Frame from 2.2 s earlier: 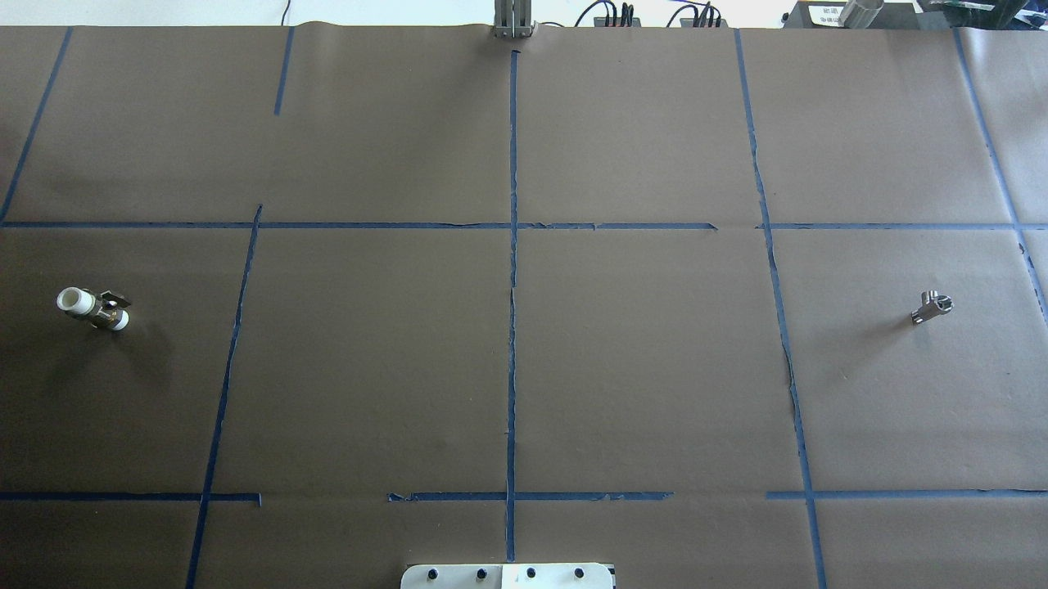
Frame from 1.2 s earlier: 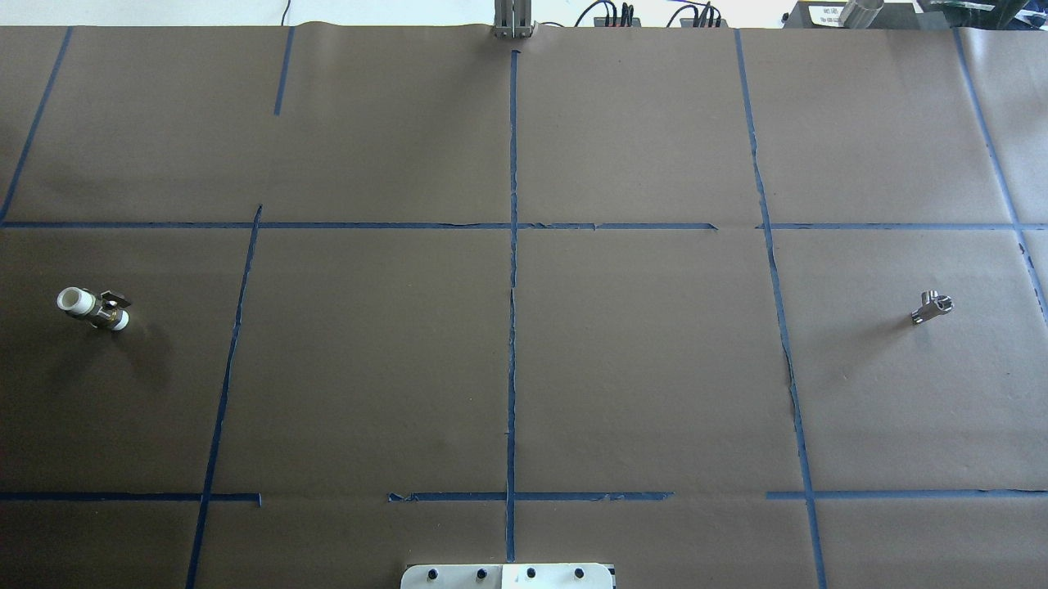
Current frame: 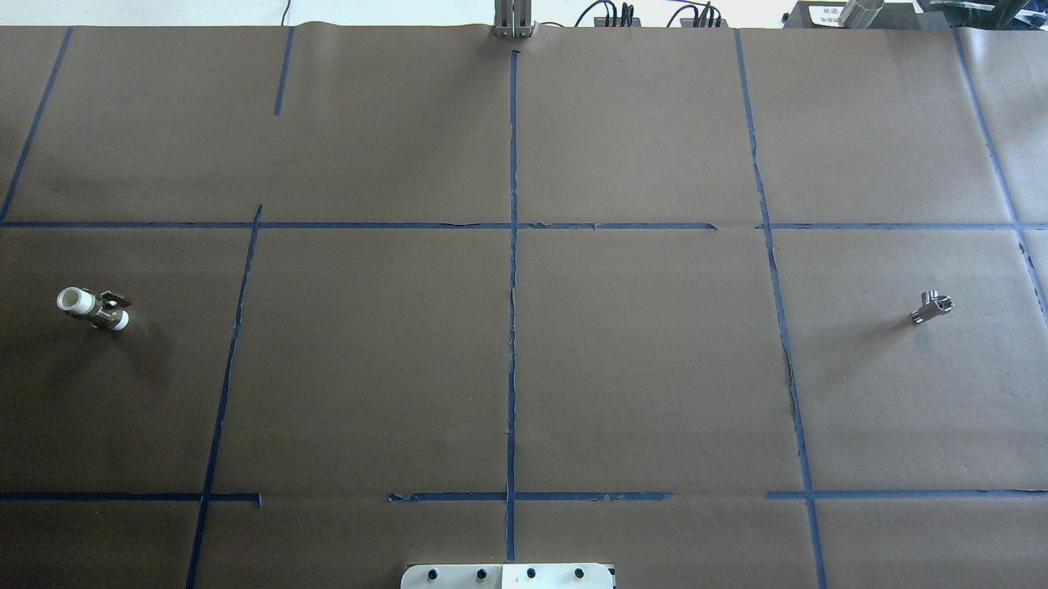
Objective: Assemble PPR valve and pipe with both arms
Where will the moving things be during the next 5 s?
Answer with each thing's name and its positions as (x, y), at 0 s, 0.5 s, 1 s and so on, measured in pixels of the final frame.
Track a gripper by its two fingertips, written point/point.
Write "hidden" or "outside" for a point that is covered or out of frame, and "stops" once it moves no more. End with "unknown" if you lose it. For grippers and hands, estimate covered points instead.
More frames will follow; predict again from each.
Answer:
white PPR valve with metal body: (95, 309) (95, 309) (95, 309) (95, 309) (95, 309) (95, 308) (113, 298) (212, 293) (394, 316) (519, 312) (527, 310)
robot's left gripper: outside (3, 272)/(67, 275) (32, 292)/(96, 297) (38, 298)/(101, 304) (41, 299)/(103, 305) (63, 303)/(93, 305) (74, 294)/(99, 296) (175, 276)/(201, 274) (383, 318)/(409, 312) (513, 308)/(537, 300) (515, 308)/(538, 299)

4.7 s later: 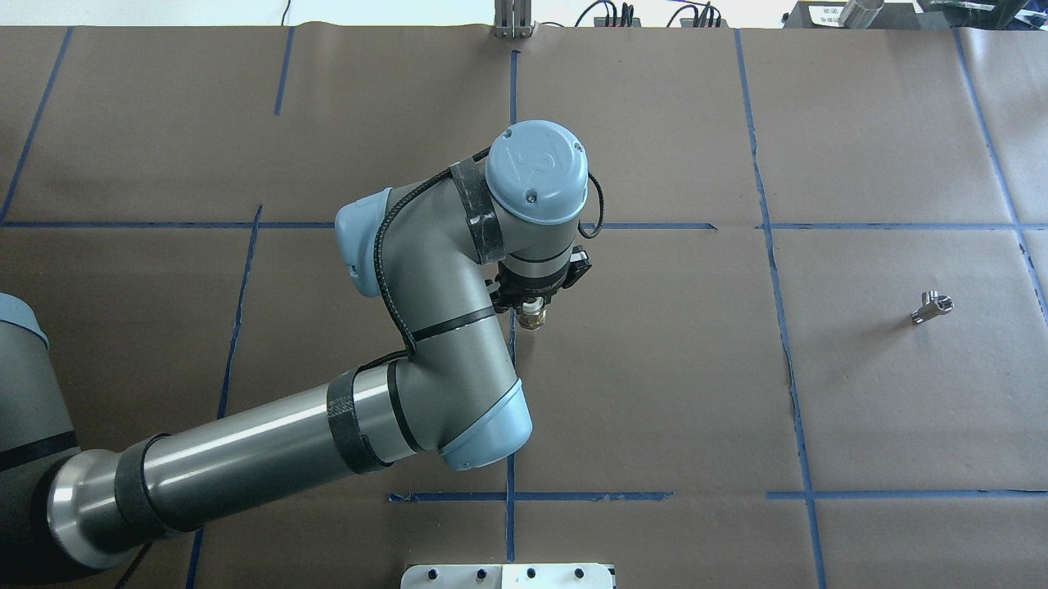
white PPR valve with metal body: (532, 309) (524, 311) (518, 311) stops
robot's left gripper: (519, 307)/(543, 298) (513, 308)/(536, 300) (506, 307)/(529, 299) (498, 310)/(523, 301) (479, 312)/(536, 292) (437, 313)/(503, 298) (270, 302)/(340, 310) (47, 257)/(114, 278) outside outside outside
robot's right gripper: outside outside outside outside outside outside outside outside outside outside (996, 266)/outside

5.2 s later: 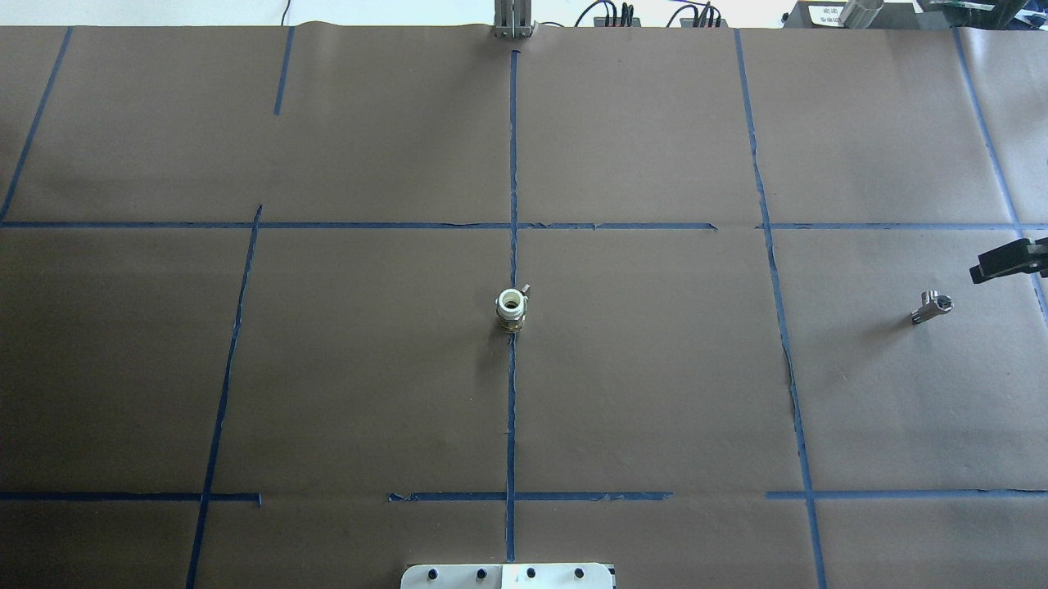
small chrome pipe fitting: (932, 308) (932, 308) (932, 308) (932, 308) (926, 302) (908, 285) (890, 267) (791, 259) (650, 255) (556, 278) (521, 282)
robot's right gripper: (973, 277)/(1034, 271) (931, 298)/(988, 292) (915, 307)/(971, 300) (911, 309)/(967, 301) (911, 309)/(959, 303) (924, 307)/(940, 305) (896, 282)/(913, 280) (802, 235)/(822, 235) (642, 252)/(663, 257) (539, 273)/(559, 280) (508, 275)/(528, 283)

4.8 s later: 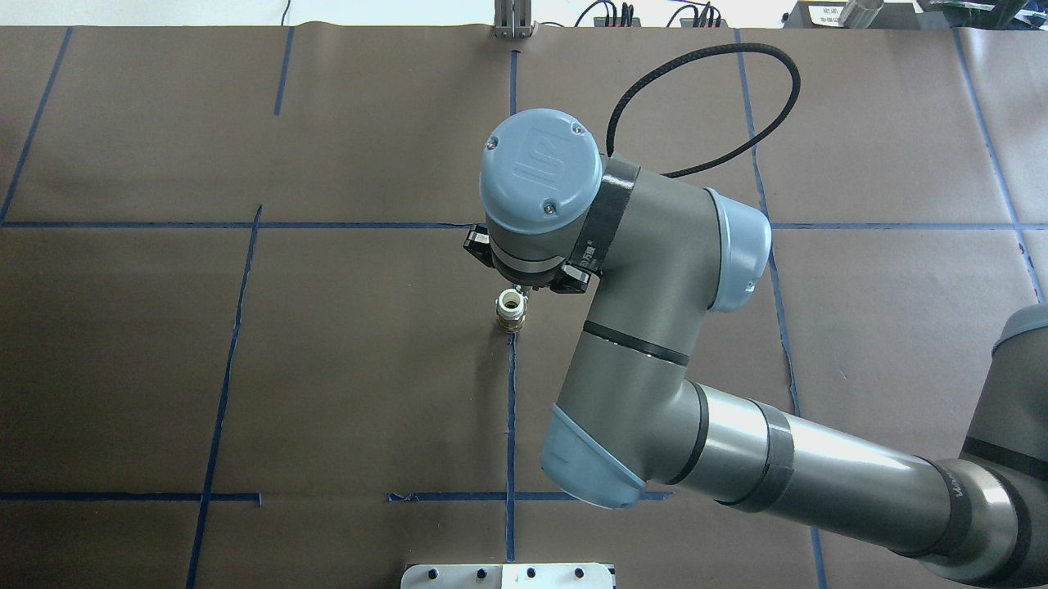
robot's right gripper: (514, 275)/(534, 282) (502, 277)/(521, 284) (498, 287)/(518, 294) (500, 289)/(519, 295) (500, 291)/(519, 297) (500, 297)/(519, 303) (501, 298)/(521, 305) (487, 292)/(536, 308) (493, 265)/(560, 281) (591, 210)/(659, 217) (747, 166)/(814, 161)

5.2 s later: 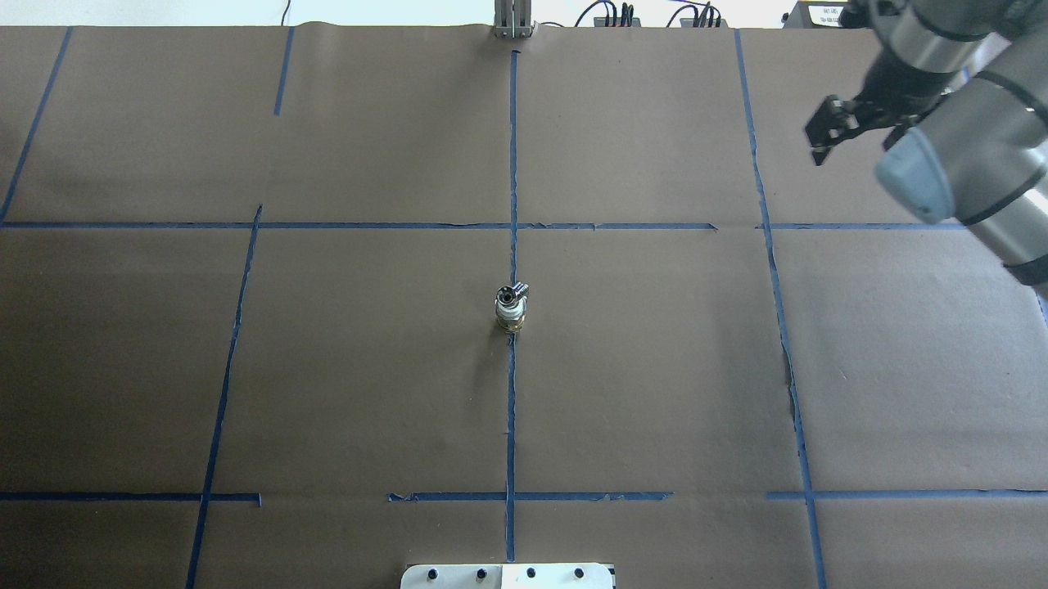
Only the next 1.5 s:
robot's right gripper: (815, 163)/(880, 155) (1037, 201)/outside outside outside

